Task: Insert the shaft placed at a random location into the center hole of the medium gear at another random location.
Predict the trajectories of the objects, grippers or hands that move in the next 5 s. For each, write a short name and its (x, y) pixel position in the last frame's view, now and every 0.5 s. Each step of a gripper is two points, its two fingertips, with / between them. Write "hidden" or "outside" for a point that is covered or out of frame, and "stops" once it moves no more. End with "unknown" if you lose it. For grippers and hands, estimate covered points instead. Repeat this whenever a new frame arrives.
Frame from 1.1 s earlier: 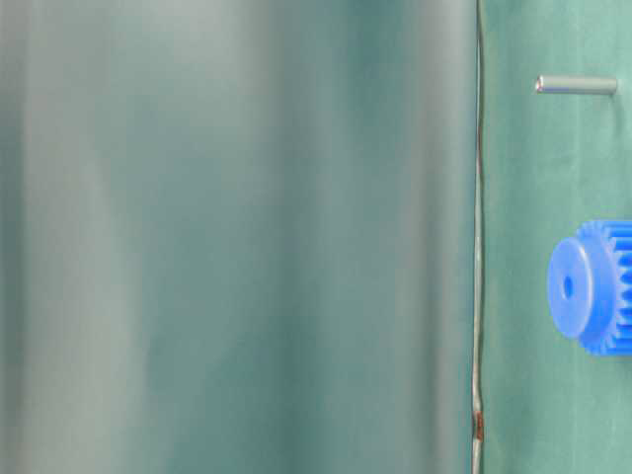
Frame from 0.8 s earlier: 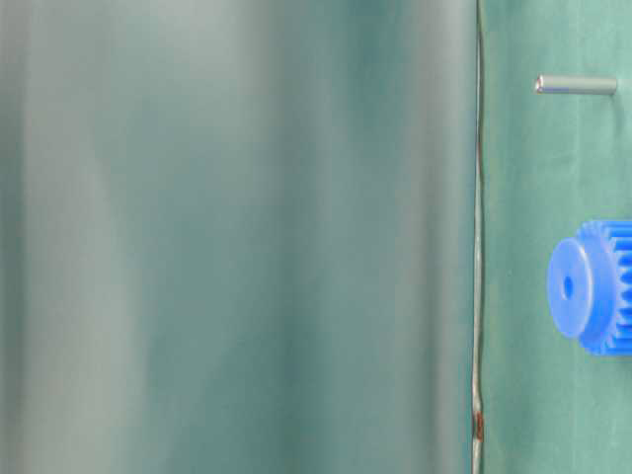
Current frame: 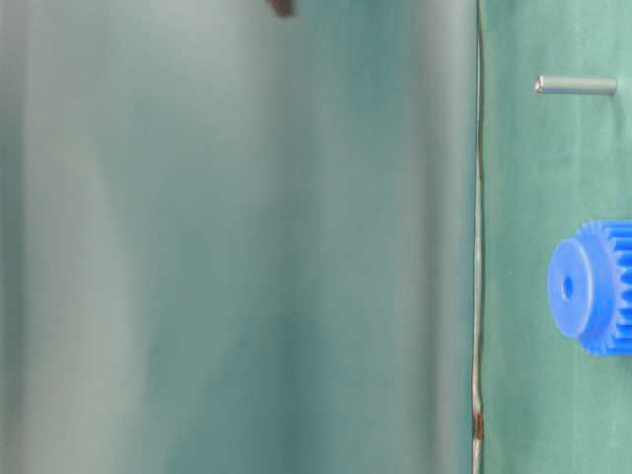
silver metal shaft: (577, 85) (577, 85) (577, 85) (575, 84) (547, 88) (471, 92) (421, 115) (442, 189) (462, 249) (482, 286) (523, 296)
black robot gripper: (287, 15)/(279, 12) (452, 62)/(430, 62) (539, 90)/(507, 82) (557, 96)/(533, 90) (522, 99)/(514, 97) (446, 102)/(440, 99) (396, 125)/(391, 123) (415, 201)/(409, 197) (434, 261)/(427, 257) (453, 298)/(445, 293) (494, 313)/(486, 308)

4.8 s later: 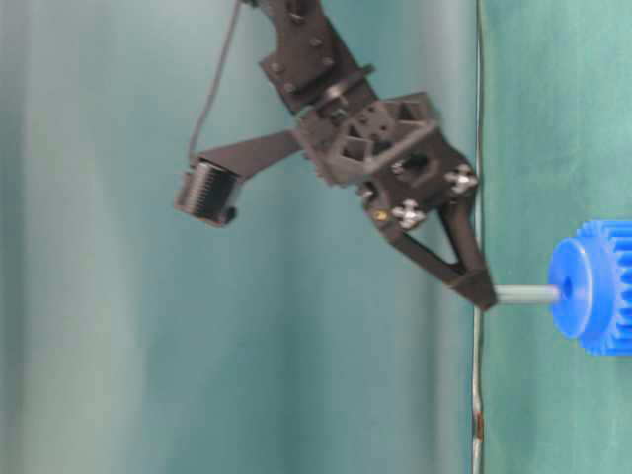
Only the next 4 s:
silver metal shaft: (519, 294) (527, 299) (451, 292) (519, 297) (524, 297) (502, 289) (539, 288) (577, 287) hidden
black robot gripper: (490, 308)/(482, 303) (501, 319)/(493, 314) (422, 309)/(416, 304) (489, 316)/(481, 311) (497, 316)/(489, 311) (474, 306)/(467, 301) (512, 305)/(504, 300) (549, 304)/(540, 299) (561, 302)/(551, 297)

